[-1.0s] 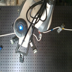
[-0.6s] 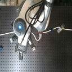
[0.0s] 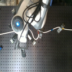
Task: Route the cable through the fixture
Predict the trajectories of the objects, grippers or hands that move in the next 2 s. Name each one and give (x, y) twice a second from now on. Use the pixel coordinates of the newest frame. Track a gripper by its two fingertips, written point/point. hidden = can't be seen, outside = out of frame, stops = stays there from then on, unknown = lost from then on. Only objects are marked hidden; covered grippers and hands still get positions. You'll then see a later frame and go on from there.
white cable with colored bands: (36, 32) (36, 30) (36, 30) stops
robot's right gripper: (27, 29)/(27, 28) (23, 25)/(23, 25) (20, 24)/(20, 23) (18, 27)/(18, 26) (17, 28)/(17, 27)

